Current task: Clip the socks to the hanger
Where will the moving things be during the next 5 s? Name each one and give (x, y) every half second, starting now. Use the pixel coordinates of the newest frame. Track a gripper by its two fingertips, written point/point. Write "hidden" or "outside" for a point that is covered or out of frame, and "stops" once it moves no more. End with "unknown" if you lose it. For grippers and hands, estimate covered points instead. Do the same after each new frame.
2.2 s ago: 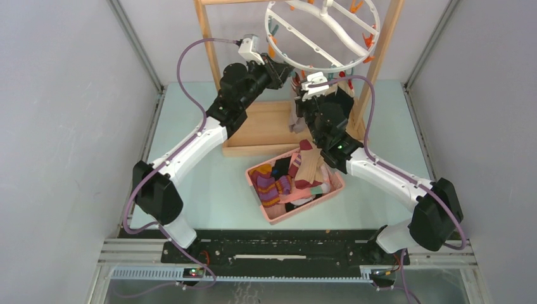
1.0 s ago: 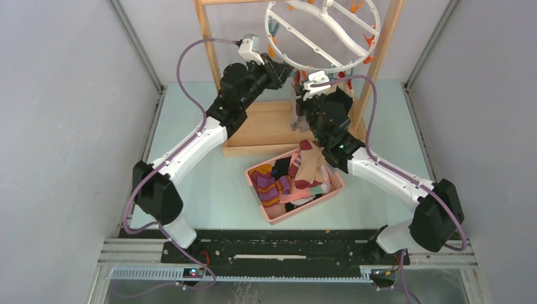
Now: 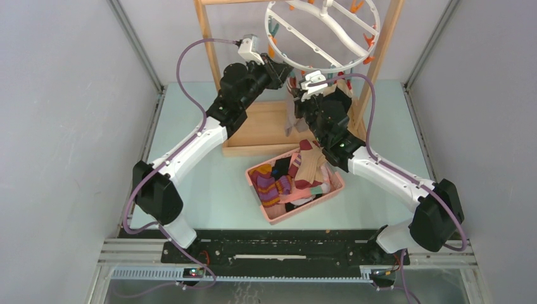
robot's right gripper: (293, 89)/(293, 89) (298, 89)/(298, 89) (292, 90)/(292, 90) (289, 83)/(289, 83) (294, 81)/(294, 81) (296, 80)/(296, 80) (301, 87)/(301, 87) (291, 85)/(291, 85) (295, 82)/(295, 82) (291, 79)/(291, 79) (291, 77)/(291, 77)

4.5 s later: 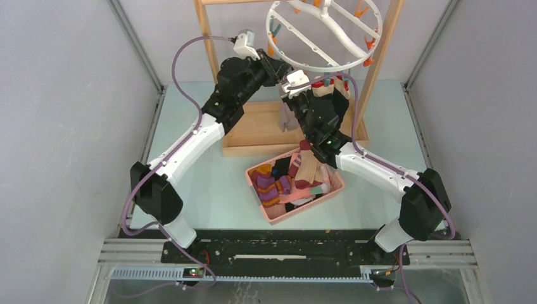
robot's right gripper: (290, 79)/(290, 79) (291, 76)/(291, 76) (291, 74)/(291, 74) (293, 74)/(293, 74) (293, 69)/(293, 69) (297, 75)/(297, 75) (296, 78)/(296, 78) (295, 77)/(295, 77) (296, 90)/(296, 90) (297, 85)/(297, 85) (294, 79)/(294, 79)

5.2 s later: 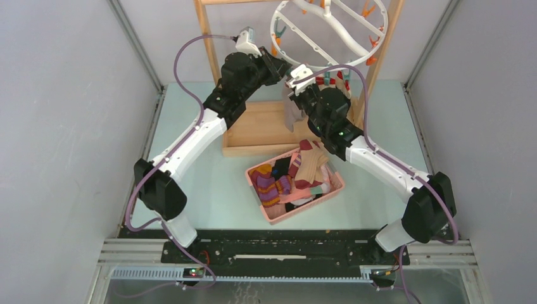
navy sock with beige and red cuff: (322, 105) (322, 105) (322, 105) (322, 104) (324, 104) (328, 104) (333, 103) (331, 103) (330, 103) (333, 105) (336, 107)
navy sock with beige and red cuff: (341, 100) (341, 100) (341, 100) (341, 99) (344, 99) (347, 100) (350, 100) stops
robot's left gripper: (288, 63)/(289, 63) (288, 63)/(289, 63) (288, 63)/(289, 63) (287, 62)/(289, 62) (287, 62)/(288, 61) (283, 63)/(291, 61) (276, 66)/(292, 62) (270, 76)/(286, 73) (256, 104)/(271, 107) (232, 144)/(249, 154) (226, 152)/(244, 161)
robot's right gripper: (293, 80)/(293, 80) (292, 79)/(292, 79) (292, 78)/(292, 78) (292, 77)/(292, 77) (292, 77)/(292, 77) (293, 77)/(293, 77) (292, 80)/(296, 77) (300, 97)/(315, 87) (304, 120)/(319, 107) (290, 145)/(303, 131) (284, 132)/(301, 123)

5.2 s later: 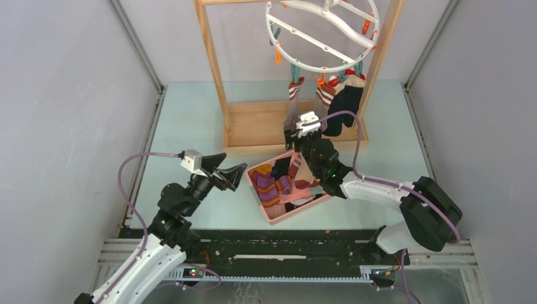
grey sock with striped cuff: (293, 105) (295, 104) (297, 103) (302, 103) (317, 106) (313, 107) (296, 106) (293, 99) (282, 96) stops
grey sock with striped cuff: (322, 107) (322, 107) (321, 106) (321, 106) (329, 108) (333, 105) (318, 110) (313, 106) (301, 105) stops
navy sock with beige and red cuff: (337, 107) (336, 106) (335, 105) (335, 103) (345, 100) (349, 99) (337, 103) (330, 104) (318, 107) (320, 106) (322, 106)
navy sock with beige and red cuff: (352, 100) (350, 99) (350, 98) (351, 97) (356, 93) (359, 91) (351, 97) (350, 99) (339, 102) stops
robot's left gripper: (227, 154)/(245, 162) (228, 154)/(246, 161) (227, 155)/(246, 162) (228, 155)/(245, 162) (233, 156)/(250, 163) (236, 157)/(252, 164) stops
robot's right gripper: (285, 128)/(303, 121) (278, 116)/(297, 111) (280, 99)/(294, 98) (302, 104)/(303, 104) (331, 100)/(331, 100) (349, 98)/(349, 99) (332, 102)/(344, 102) (328, 110)/(348, 105) (325, 109)/(343, 104) (331, 104)/(348, 100) (344, 100)/(364, 95)

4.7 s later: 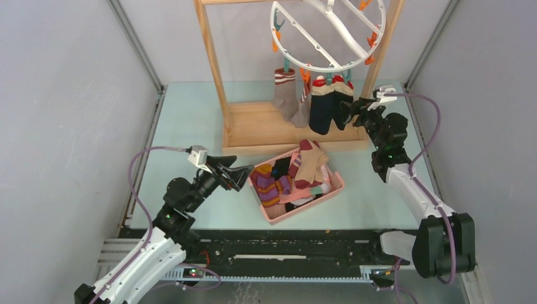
grey sock with striped cuff: (285, 95) (287, 97) (288, 98) (289, 102) (299, 105) (305, 107) (303, 106) (298, 106) (316, 108) (334, 112) (329, 113)
grey sock with striped cuff: (303, 104) (305, 106) (307, 106) (311, 108) (322, 108) (330, 107) (328, 107) (332, 106) (346, 104) (356, 98) (354, 96)
navy sock with beige and red cuff: (321, 106) (323, 107) (325, 105) (328, 107) (337, 104) (345, 100) (345, 98) (349, 98) (353, 91) (351, 79) (348, 78)
navy sock with beige and red cuff: (342, 102) (343, 102) (348, 99) (358, 90) (363, 89) (358, 89) (357, 89) (360, 92) (364, 91) (362, 87) (358, 85)
robot's left gripper: (237, 157)/(253, 165) (240, 156)/(255, 165) (240, 157)/(256, 165) (242, 156)/(257, 165) (242, 156)/(257, 164) (244, 153)/(259, 163) (245, 151)/(260, 161) (243, 151)/(258, 161) (245, 152)/(260, 162) (246, 150)/(261, 160) (243, 109)/(263, 130)
robot's right gripper: (341, 102)/(358, 98) (340, 101)/(359, 95) (351, 90)/(353, 89) (370, 73)/(370, 73) (376, 74)/(378, 74) (360, 93)/(378, 92) (324, 117)/(340, 112) (323, 97)/(323, 97) (364, 90)/(364, 90) (366, 73)/(366, 73) (360, 76)/(360, 76)

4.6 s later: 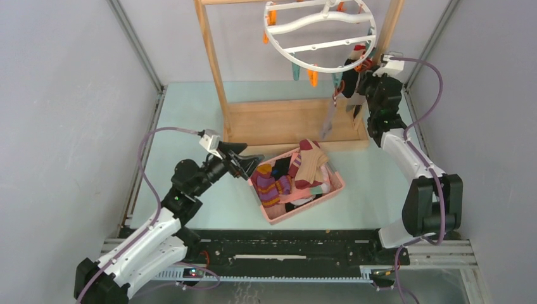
grey sock with striped cuff: (331, 113) (328, 113) (326, 113) (326, 113) (324, 114) (334, 110) (338, 109) (343, 111) stops
navy sock with beige and red cuff: (350, 76) (347, 78) (343, 80) (342, 80) (341, 82) (344, 85) (349, 85) (350, 86) hidden hidden hidden
robot's left gripper: (247, 144)/(263, 155) (237, 87)/(257, 112) (247, 43)/(260, 70) (261, 28)/(269, 54) (272, 31)/(275, 48) (277, 37)/(278, 46) (283, 40)/(284, 46) (280, 43)/(280, 47) stops
robot's right gripper: (364, 72)/(364, 72) (359, 76)/(359, 76) (354, 76)/(354, 76) (352, 77)/(352, 77) (351, 76)/(351, 76) (351, 78)/(351, 78) (352, 77)/(366, 79) (356, 83)/(370, 84) (360, 80)/(371, 82) (357, 59)/(360, 64) (362, 60)/(365, 67)

